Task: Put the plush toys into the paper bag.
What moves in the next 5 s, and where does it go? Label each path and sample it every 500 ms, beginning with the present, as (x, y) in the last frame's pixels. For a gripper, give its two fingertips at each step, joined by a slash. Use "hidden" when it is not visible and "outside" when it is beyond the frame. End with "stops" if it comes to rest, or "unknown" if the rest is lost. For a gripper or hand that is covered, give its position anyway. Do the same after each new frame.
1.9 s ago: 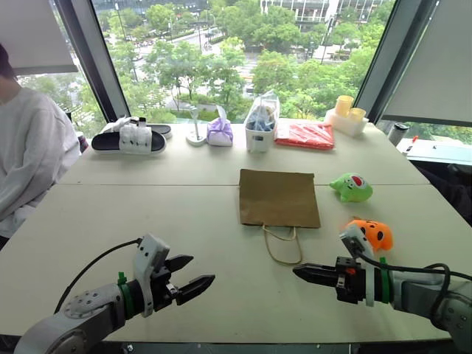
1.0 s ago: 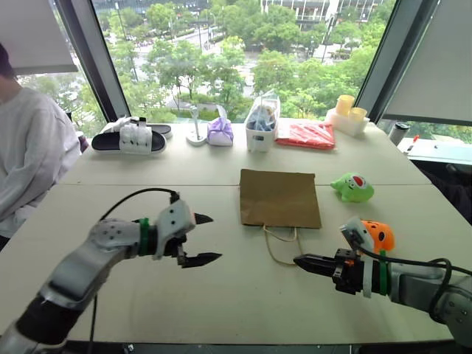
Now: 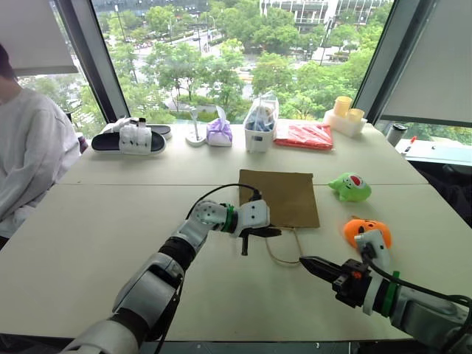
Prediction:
brown paper bag: (279, 199) (277, 187) (266, 192) (263, 194) (260, 202) (255, 206) (253, 215) (253, 212) (257, 211) stops
orange pumpkin plush toy: (369, 234) (362, 232) (362, 232) (358, 230) (357, 230) (357, 230) (357, 230) (357, 230) (355, 230) (340, 229) (322, 227)
green plush toy: (352, 187) (344, 185) (344, 185) (341, 184) stops
left gripper: (281, 231)/(281, 234) (291, 171)/(291, 173) (286, 174)/(286, 176) (287, 178)/(287, 180) (291, 174)/(291, 177) (311, 160)/(311, 163) (304, 167)/(304, 169) (299, 167)/(299, 169) (301, 183)/(301, 185) stops
right gripper: (299, 259)/(300, 257) (276, 222)/(278, 220) (276, 216)/(277, 214) (285, 210)/(287, 208) (261, 209)/(263, 206) (250, 209)/(253, 206) (243, 218)/(245, 215) (290, 217)/(296, 213) (322, 225)/(339, 214) (319, 227)/(335, 215) (309, 226)/(320, 215)

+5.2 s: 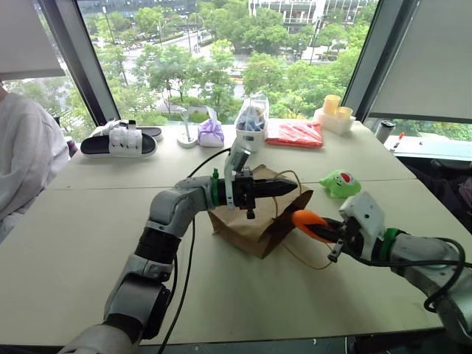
brown paper bag: (259, 212) (264, 223) (266, 224) (266, 228) (266, 226) (266, 223) (266, 222) (269, 223) (272, 222) (274, 220) (271, 218)
green plush toy: (340, 184) (340, 184) (340, 184) (340, 184) (340, 184) (362, 169) (344, 184) (300, 218) (296, 221) (295, 219) (291, 217)
left gripper: (297, 184)/(297, 186) (311, 178)/(311, 181) (295, 170)/(295, 172) (301, 172)/(301, 174) (295, 173)/(295, 176) (292, 166)/(292, 168) (297, 162)/(297, 164) (305, 162)/(305, 164) (299, 159)/(299, 162) (294, 158)/(294, 160) (295, 156)/(295, 158)
right gripper: (305, 226)/(314, 215) (264, 237)/(268, 226) (282, 225)/(299, 196) (322, 191)/(333, 172) (324, 188)/(333, 172) (355, 175)/(361, 166) (342, 189)/(347, 180) (296, 218)/(301, 205) (313, 223)/(328, 203) (346, 232)/(363, 227) (346, 240)/(348, 238)

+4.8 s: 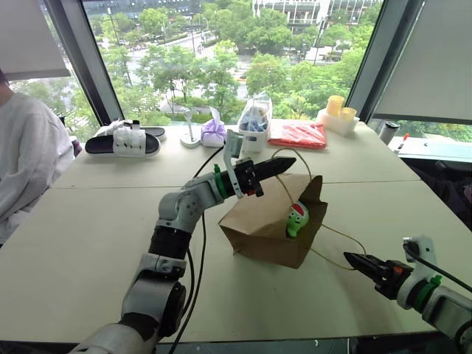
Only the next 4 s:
brown paper bag: (273, 221) (268, 215) (282, 201) (282, 202) (284, 203) (286, 203) (289, 204) (303, 196) (300, 199)
green plush toy: (295, 220) (285, 212) (289, 198) (285, 198) hidden hidden hidden hidden hidden
left gripper: (296, 158)/(296, 160) (295, 153)/(295, 155) (263, 129)/(263, 131) (257, 141)/(258, 144) (258, 162)/(264, 170) (260, 185)/(272, 199) (263, 207)/(280, 229) (274, 207)/(279, 212) (269, 202)/(271, 204)
right gripper: (344, 254)/(346, 252) (350, 219)/(352, 218) (348, 153)/(350, 152) (330, 179)/(332, 177) (311, 193)/(313, 191) (293, 203)/(295, 201) (274, 214)/(277, 212) (286, 222)/(288, 219) (298, 236)/(300, 235)

